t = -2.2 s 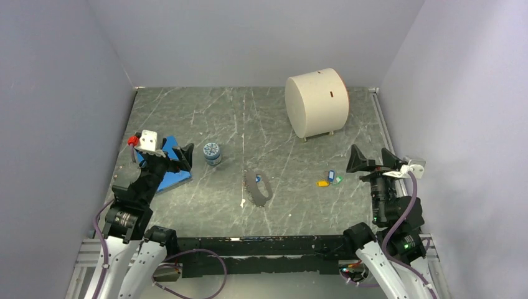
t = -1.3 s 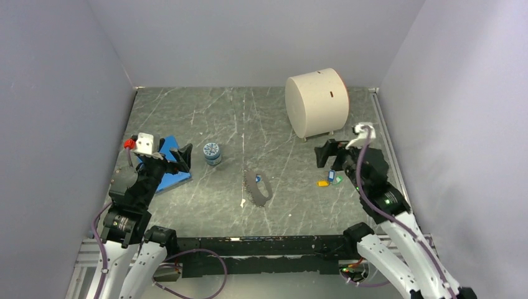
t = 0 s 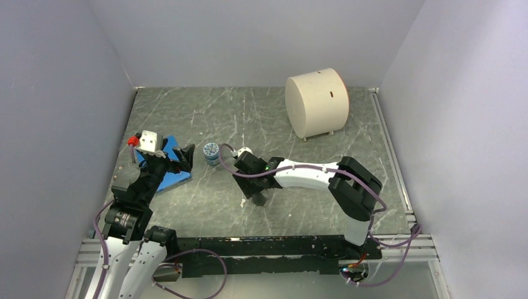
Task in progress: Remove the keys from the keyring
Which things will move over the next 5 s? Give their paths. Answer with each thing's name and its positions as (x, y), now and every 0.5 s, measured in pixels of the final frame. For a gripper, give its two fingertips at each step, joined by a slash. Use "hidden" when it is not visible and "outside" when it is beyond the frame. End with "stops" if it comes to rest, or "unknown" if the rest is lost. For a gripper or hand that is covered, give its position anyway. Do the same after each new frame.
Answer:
metal keyring plate: (258, 188) (258, 188) (258, 183) (261, 180) (264, 177) (252, 178) (249, 178) (264, 176) (266, 172) (267, 166) (266, 163)
key with blue tag: hidden hidden hidden hidden hidden hidden (236, 185) (255, 181) (256, 178) (256, 172) (257, 170)
robot's left gripper: (168, 139)/(193, 144) (169, 139)/(194, 144) (169, 139)/(194, 144) (170, 139)/(195, 144) (171, 139)/(196, 145) (173, 139)/(198, 145) (174, 139)/(198, 145) (177, 139)/(201, 146) (195, 141)/(215, 146) (226, 150)/(240, 155) (237, 157)/(249, 167)
robot's right gripper: (247, 192)/(259, 184) (247, 192)/(258, 185) (247, 188)/(254, 183) (239, 186)/(246, 182) (258, 180)/(265, 178) (249, 180)/(256, 176) (247, 188)/(254, 183) (265, 183)/(271, 178) (262, 179)/(269, 173) (265, 175)/(271, 169) (266, 171)/(273, 166)

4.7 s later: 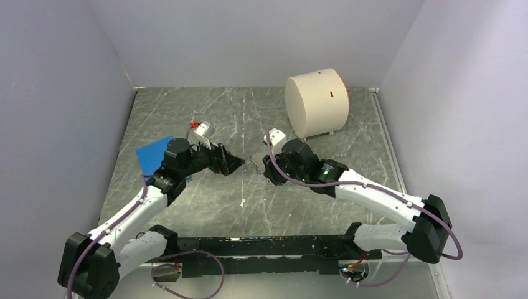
metal keyring plate: (266, 164) (266, 162) (265, 163) (263, 164) (264, 165) (262, 169) (260, 174) (254, 178) (255, 178) (252, 182) (251, 181)
key with blue tag: (257, 171) (257, 170) hidden hidden (248, 177) (243, 185) (244, 187) (242, 189) (245, 192) (252, 198) (256, 198)
robot's left gripper: (231, 153)/(244, 161) (242, 156)/(253, 169) (249, 159)/(258, 171) (255, 163)/(259, 169) (255, 168)/(256, 169) (250, 176)/(250, 177) (249, 182)/(250, 181) (246, 184)/(247, 183) (248, 186)/(248, 186) (248, 195)/(254, 192) (241, 192)/(248, 188)
robot's right gripper: (265, 173)/(272, 167) (266, 171)/(272, 165) (265, 172)/(271, 166) (264, 172)/(270, 167) (266, 170)/(273, 165) (265, 177)/(271, 172) (262, 181)/(269, 174) (264, 189)/(274, 178) (256, 195)/(265, 182) (257, 198)/(266, 185) (256, 200)/(265, 188)

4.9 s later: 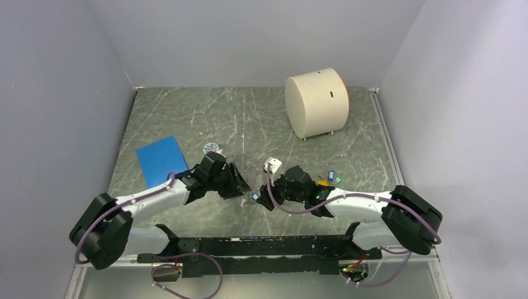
key with blue tag: (256, 197) (257, 199) (257, 200) (257, 201) hidden hidden (256, 197) (256, 192) (256, 184) stops
robot's left gripper: (242, 193)/(250, 189) (237, 194)/(244, 191) (240, 197)/(246, 195) (243, 198)/(247, 196) (244, 202)/(248, 200) (240, 203)/(243, 202) (239, 194)/(243, 194) (240, 187)/(245, 187) (237, 181)/(245, 185) (245, 181)/(251, 189) (249, 181)/(253, 188)
robot's right gripper: (256, 200)/(265, 188) (255, 197)/(261, 189) (252, 197)/(256, 188) (251, 197)/(254, 189) (249, 196)/(251, 190) (249, 196)/(250, 191) (250, 191)/(252, 186) (249, 187)/(251, 183) (252, 184)/(254, 179) (256, 183)/(258, 179) (258, 183)/(260, 179)

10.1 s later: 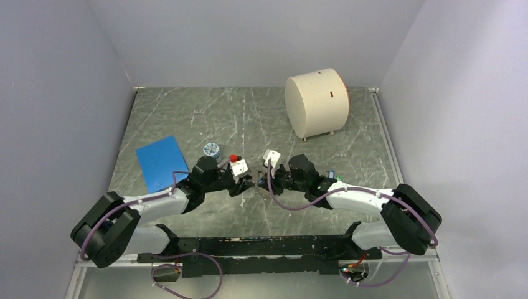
metal keyring plate: (262, 184) (262, 179) (271, 176) (268, 179) (253, 181) (253, 177) (259, 175) (263, 175) (265, 175) (266, 176) (267, 181)
key with blue tag: (262, 179) (261, 175) hidden hidden (250, 183) (254, 175) (255, 176) (256, 173) (257, 173) (258, 173) (264, 171)
robot's left gripper: (252, 178)/(254, 184) (240, 169)/(245, 175) (242, 176)/(247, 182) (239, 177)/(244, 183) (234, 178)/(241, 183) (233, 182)/(240, 185) (238, 174)/(244, 178) (242, 167)/(248, 173) (245, 169)/(250, 174) (250, 170)/(250, 170) (252, 173)/(252, 173)
robot's right gripper: (258, 184)/(260, 180) (260, 176)/(264, 172) (281, 174)/(285, 171) (268, 183)/(272, 181) (244, 180)/(247, 177) (247, 169)/(251, 167) (250, 173)/(253, 171) (250, 168)/(253, 166) (250, 169)/(253, 167) (252, 169)/(255, 168) (259, 167)/(262, 165)

